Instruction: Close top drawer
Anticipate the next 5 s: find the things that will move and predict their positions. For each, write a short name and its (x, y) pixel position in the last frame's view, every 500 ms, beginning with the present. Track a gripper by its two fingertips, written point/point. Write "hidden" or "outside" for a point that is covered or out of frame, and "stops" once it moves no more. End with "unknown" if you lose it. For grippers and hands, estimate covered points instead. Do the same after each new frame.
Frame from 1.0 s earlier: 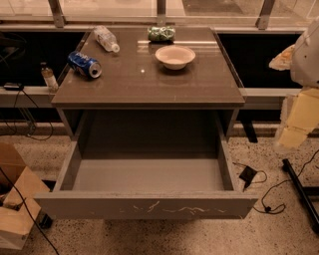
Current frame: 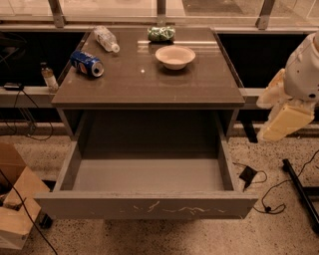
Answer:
gray top drawer: (149, 164) (149, 164) (149, 164) (149, 164) (149, 164) (149, 162) (149, 155) (149, 148) (150, 129) stops
robot gripper: (258, 104)/(260, 138) (257, 133)/(259, 154) (257, 162)/(259, 171) (251, 168)/(253, 176) (237, 189)/(239, 197) (226, 203)/(229, 211) (222, 201)/(225, 209) (217, 199)/(221, 207) (207, 184)/(210, 190) (205, 177)/(207, 183) (202, 164)/(205, 169)

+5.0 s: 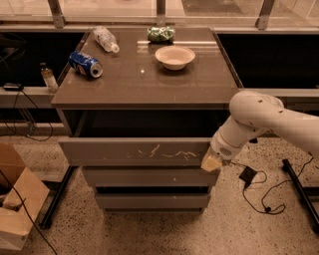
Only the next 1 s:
robot gripper: (202, 164)/(205, 169) (200, 157)/(203, 161) (198, 153)/(201, 157)

